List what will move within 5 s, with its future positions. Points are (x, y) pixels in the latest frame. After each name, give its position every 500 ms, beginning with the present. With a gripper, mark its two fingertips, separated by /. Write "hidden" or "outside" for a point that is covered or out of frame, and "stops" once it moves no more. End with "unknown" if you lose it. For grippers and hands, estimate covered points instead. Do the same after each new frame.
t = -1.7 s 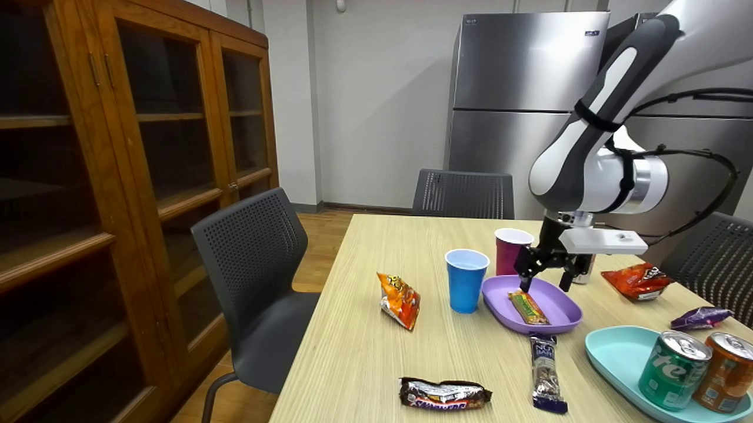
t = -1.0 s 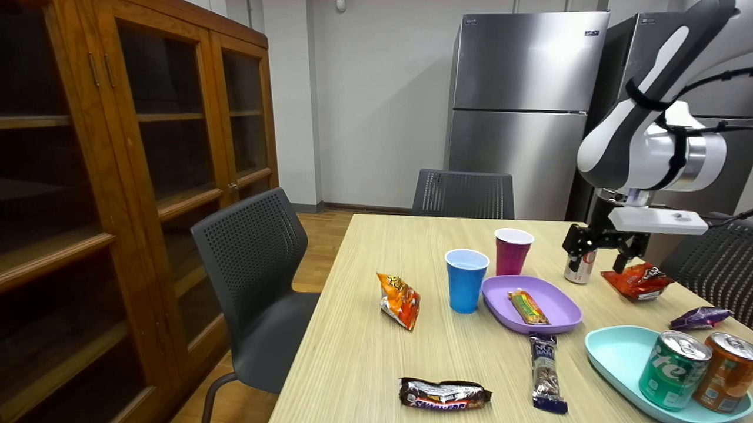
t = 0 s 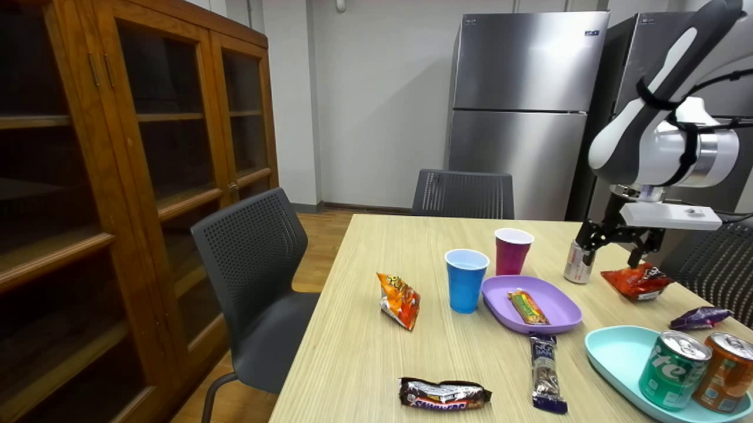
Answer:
silver soda can: (580, 261) (580, 261) (580, 261) (580, 261) (580, 261) (580, 261) (580, 261) (582, 262) (591, 248) (605, 238) (608, 254)
gripper: (629, 266)/(588, 265) (627, 261)/(587, 261) (619, 251)/(580, 250) (609, 248)/(572, 246) (601, 251)/(566, 249) (599, 255)/(564, 253) (592, 257)/(568, 255) (592, 257)/(569, 255) (601, 243)/(578, 242) (615, 233)/(591, 231) (617, 247)/(593, 246)

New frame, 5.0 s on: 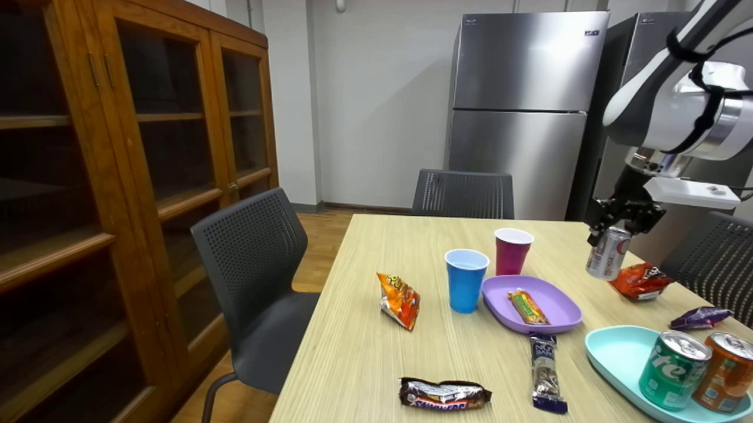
silver soda can: (608, 254) (622, 272) (632, 289) (642, 306) (651, 319) (650, 328) (644, 331) stops
gripper: (617, 247)/(593, 246) (630, 264)/(604, 264) (639, 279)/(612, 280) (650, 296)/(622, 297) (660, 307)/(632, 309) (659, 316)/(630, 318) (653, 320)/(623, 322) (661, 309)/(616, 311) (654, 280)/(609, 280) (683, 264)/(631, 257) (720, 274)/(663, 262)

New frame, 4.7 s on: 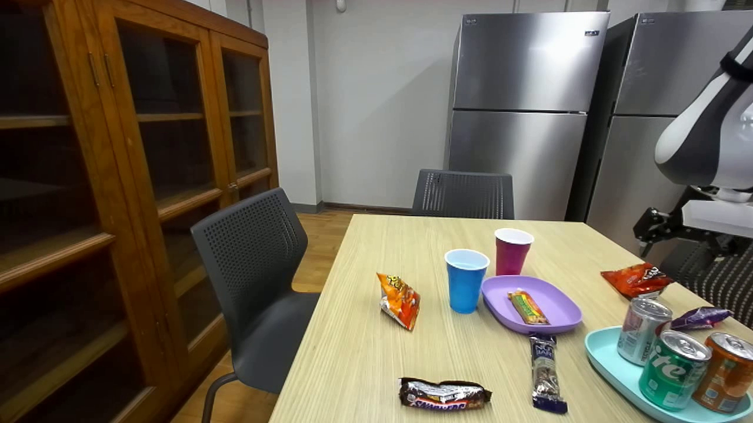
purple snack bar: (700, 318) (700, 318) (700, 318) (700, 318) (700, 318) (700, 318) (700, 318) (701, 320) (703, 324) (692, 304) (681, 285)
gripper: (698, 265)/(644, 256) (722, 278)/(664, 265) (721, 278)/(663, 265) (724, 282)/(666, 267) (732, 298)/(673, 283) (734, 313)/(675, 297) (740, 325)/(680, 308) (732, 330)/(687, 317) (714, 327)/(704, 324) (712, 319)/(703, 317) (703, 285)/(694, 283)

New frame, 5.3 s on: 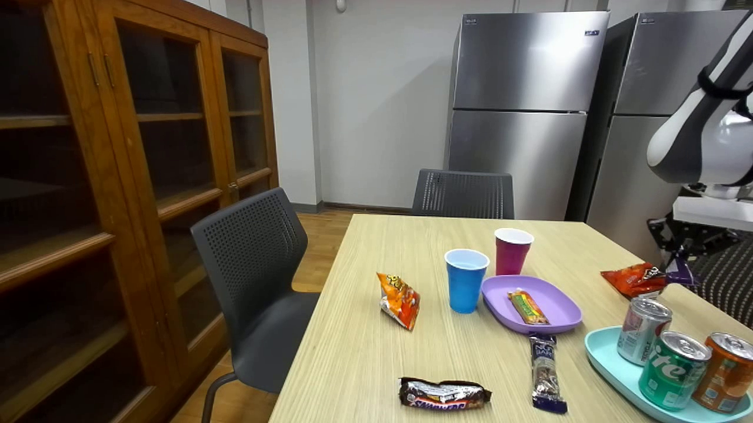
purple snack bar: (674, 271) (625, 263) (594, 269) (572, 278) (560, 291) (553, 300) stops
gripper: (677, 267)/(669, 266) (623, 261)/(616, 260) (586, 269)/(580, 268) (568, 277)/(563, 277) (557, 292)/(552, 292) (559, 291)/(544, 291) (578, 279)/(546, 279) (582, 278)/(550, 278) (582, 279)/(550, 279) (565, 275)/(533, 273) (562, 278)/(527, 278)

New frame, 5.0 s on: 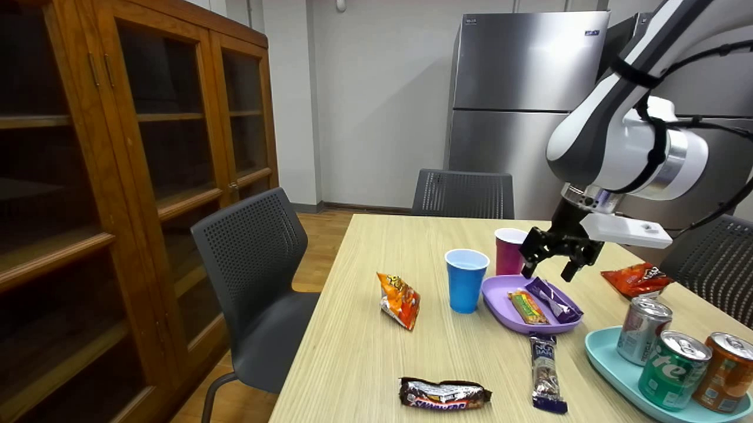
dark blue nut bar: (546, 372) (546, 372) (546, 372) (546, 372) (546, 372) (546, 372) (546, 372) (546, 372) (546, 372) (540, 367) (531, 357)
gripper: (562, 278)/(527, 278) (563, 311)/(523, 309) (557, 329)/(511, 319) (561, 333)/(514, 322) (572, 350)/(524, 339) (577, 365)/(527, 353) (578, 366)/(528, 356) (567, 359)/(518, 350) (567, 362)/(518, 353) (556, 366)/(523, 361) (543, 366)/(532, 365)

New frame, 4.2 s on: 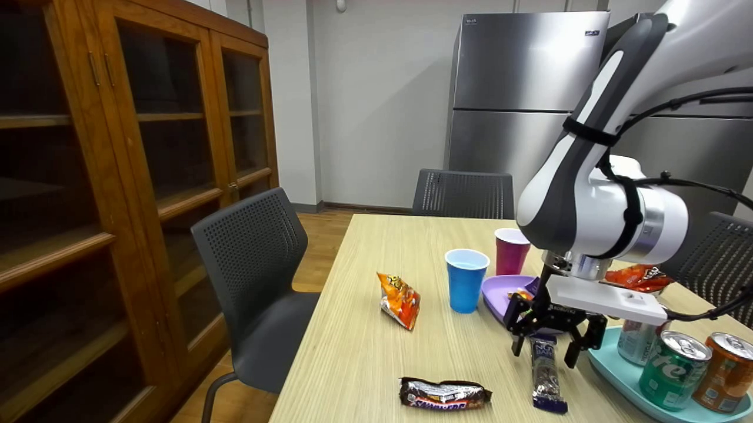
dark blue nut bar: (546, 372) (536, 363) (527, 353) (518, 343) (519, 320) (516, 303) (514, 290) (513, 297) (512, 304) stops
gripper: (566, 363)/(517, 354) (550, 367)/(528, 363) (538, 365)/(528, 363) (516, 336)/(506, 335) (517, 313)/(508, 312) (518, 292)/(509, 291) (514, 286)/(506, 285) (511, 291)/(503, 289) (513, 298)/(501, 295) (528, 279)/(497, 272) (546, 279)/(512, 271)

